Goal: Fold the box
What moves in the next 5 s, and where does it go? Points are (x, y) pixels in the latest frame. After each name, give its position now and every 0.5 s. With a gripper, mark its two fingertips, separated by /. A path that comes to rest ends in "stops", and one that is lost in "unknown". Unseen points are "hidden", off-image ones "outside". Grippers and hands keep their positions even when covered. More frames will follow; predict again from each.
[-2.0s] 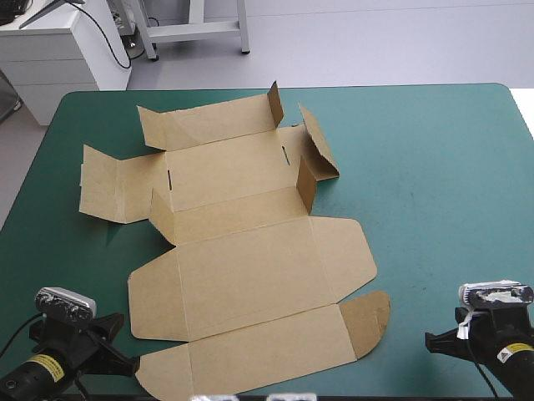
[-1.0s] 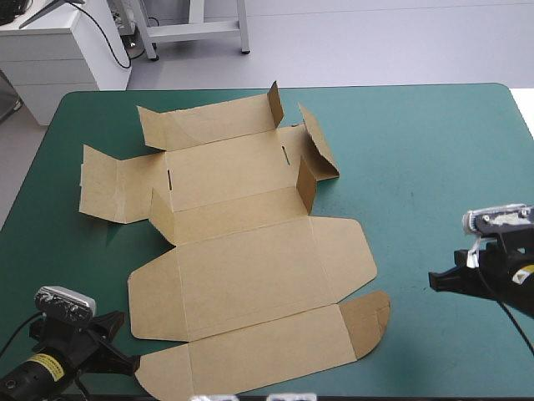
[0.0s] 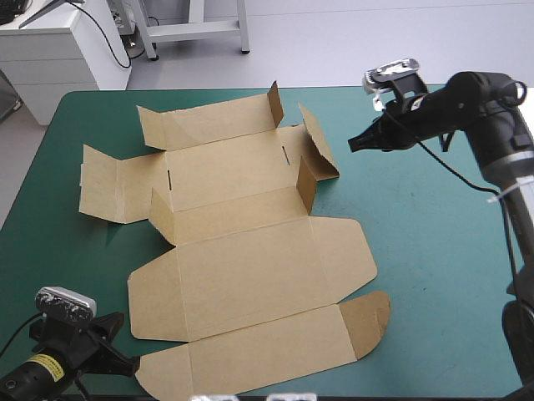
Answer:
brown cardboard box: (238, 241) (238, 241) (238, 241) (238, 241) (242, 244) (246, 248) (254, 254) (262, 260) (264, 270) (258, 286) (254, 269)
right gripper: (377, 148)/(398, 146) (320, 165)/(341, 158) (304, 166)/(324, 163) (300, 182)/(316, 180) (302, 185)/(314, 183) (305, 187)/(311, 187) (307, 190)/(312, 188) (309, 192)/(313, 190) (297, 197)/(300, 194) (263, 205)/(264, 201) (268, 191)/(269, 187)

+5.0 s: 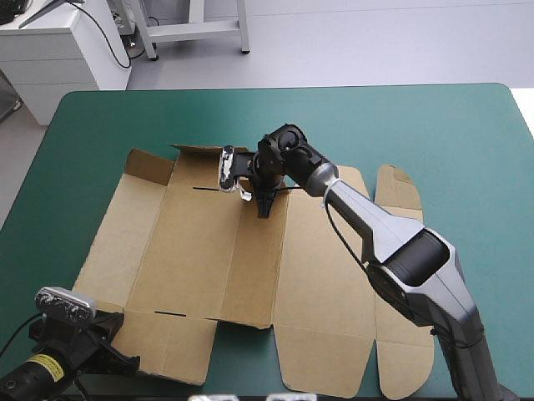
left gripper: (69, 302)/(122, 315) (69, 302)/(122, 315) (69, 302)/(122, 315) (69, 302)/(122, 315) (69, 302)/(122, 315) (69, 301)/(122, 314) (66, 285)/(120, 297) (64, 260)/(111, 273) (64, 233)/(100, 248) (63, 206)/(88, 224) (67, 208)/(85, 224)
right gripper: (268, 191)/(269, 187) (263, 194)/(266, 177) (286, 169)/(290, 148) (384, 148)/(396, 135) (427, 183)/(446, 173) (441, 231)/(463, 224) (446, 239)/(468, 235) stops

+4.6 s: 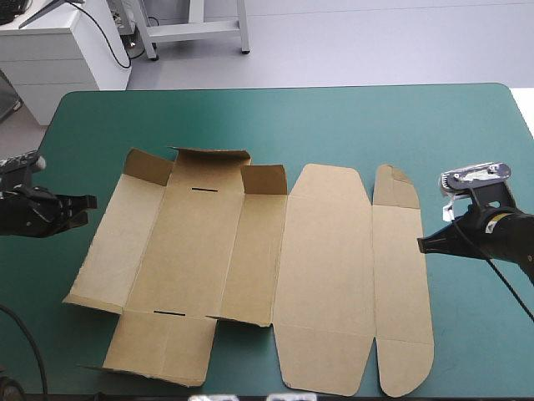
brown cardboard box: (254, 269) (254, 269) (254, 269) (254, 269) (254, 269) (255, 269) (256, 268) (266, 268) (274, 266) (278, 261) (287, 261)
left gripper: (63, 200)/(86, 218) (69, 210)/(85, 226) (78, 224)/(89, 239) (104, 256)/(113, 265) (115, 263)/(123, 261) (120, 265)/(125, 264) (124, 268)/(128, 267) (138, 244)/(141, 243) (164, 211)/(168, 211) (212, 165)/(215, 168) (244, 148)/(247, 152)
right gripper: (448, 239)/(470, 235) (447, 238)/(469, 234) (446, 238)/(468, 234) (446, 240)/(468, 235) (446, 242)/(468, 238) (446, 242)/(468, 238) (446, 242)/(468, 238) (446, 240)/(468, 236) (445, 238)/(467, 234) (443, 237)/(465, 233) (440, 231)/(463, 228)

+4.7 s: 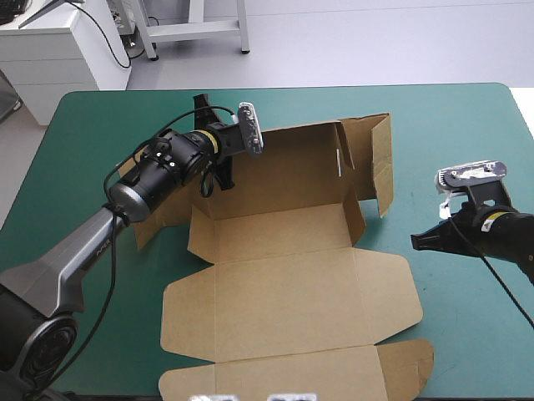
brown cardboard box: (279, 259) (293, 263) (307, 266) (321, 270) stops
left gripper: (233, 145)/(236, 149) (252, 150)/(255, 155) (272, 156)/(274, 160) (291, 162)/(294, 166) stops
right gripper: (442, 236)/(464, 232) (438, 228)/(461, 224) (434, 219)/(459, 216) (431, 210)/(456, 208) (425, 178)/(450, 177) (419, 156)/(444, 154) (415, 176)/(439, 175) (411, 197)/(435, 195) (408, 215)/(433, 213) (408, 225)/(434, 220) (401, 224)/(428, 215)

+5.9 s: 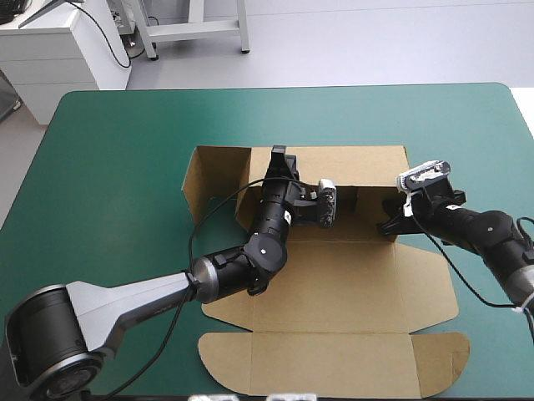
brown cardboard box: (323, 267) (323, 267) (322, 269) (321, 271) (329, 277) (332, 280) (333, 280) (335, 279) (331, 272) (318, 271) (307, 263)
left gripper: (290, 158)/(293, 162) (290, 157)/(293, 162) (292, 157)/(295, 170) (295, 158)/(296, 178) (310, 172)/(310, 201) (329, 194)/(325, 225) (293, 185)/(306, 217) (220, 152)/(264, 186) (147, 119)/(193, 142) (71, 123)/(111, 131) (50, 139)/(81, 145)
right gripper: (385, 205)/(410, 198) (394, 199)/(404, 197) (397, 201)/(404, 200) (399, 204)/(405, 202) (402, 205)/(408, 204) (403, 206)/(409, 205) (403, 202)/(409, 201) (403, 196)/(409, 194) (398, 184)/(403, 183) (378, 184)/(384, 183) (363, 183)/(371, 181)

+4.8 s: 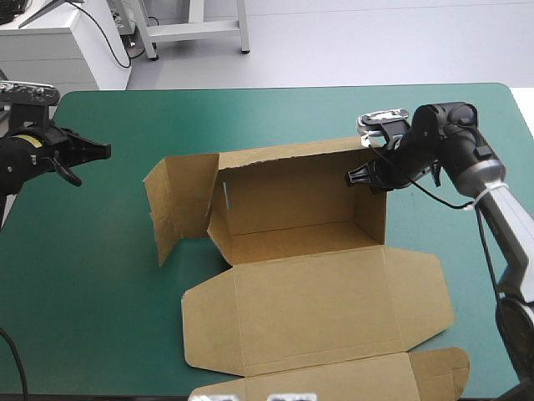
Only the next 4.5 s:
brown cardboard box: (310, 269) (302, 255) (300, 251) (300, 251) (301, 253) (304, 254) (304, 236) (293, 202) (281, 193) (270, 184)
left gripper: (46, 134)/(77, 140) (56, 146)/(86, 152) (59, 149)/(89, 156) (59, 151)/(89, 157) (60, 152)/(90, 158) (63, 152)/(92, 159) (77, 149)/(101, 158) (102, 142)/(115, 154) (116, 136)/(125, 147) (130, 130)/(134, 139)
right gripper: (370, 185)/(375, 185) (354, 179)/(365, 177) (354, 155)/(371, 153) (353, 156)/(368, 153) (352, 166)/(363, 163) (353, 170)/(360, 168) (364, 151)/(370, 149) (377, 119)/(383, 118) (363, 108)/(369, 107) (349, 98)/(355, 96)

